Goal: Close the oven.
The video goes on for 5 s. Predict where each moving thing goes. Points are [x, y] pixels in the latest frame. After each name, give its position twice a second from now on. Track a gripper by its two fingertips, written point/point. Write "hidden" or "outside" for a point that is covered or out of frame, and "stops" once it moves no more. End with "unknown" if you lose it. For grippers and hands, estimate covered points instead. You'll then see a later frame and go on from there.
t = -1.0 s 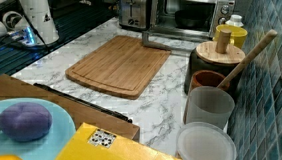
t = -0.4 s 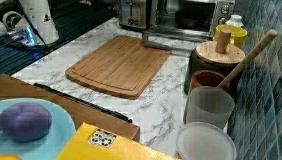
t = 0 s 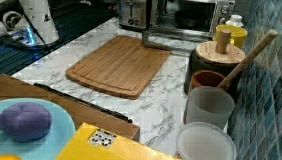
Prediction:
glass toaster oven door: [175, 42] [175, 42] [175, 42] [175, 42] [175, 42] [175, 42] [175, 42] [175, 42] [176, 38] [179, 30] [181, 22]
robot gripper: outside outside [161, 44]/[165, 43] [167, 45]/[171, 45] [172, 46]/[177, 46] [171, 48]/[176, 48] [171, 50]/[176, 49] [170, 50]/[176, 49] [170, 50]/[175, 49] outside outside

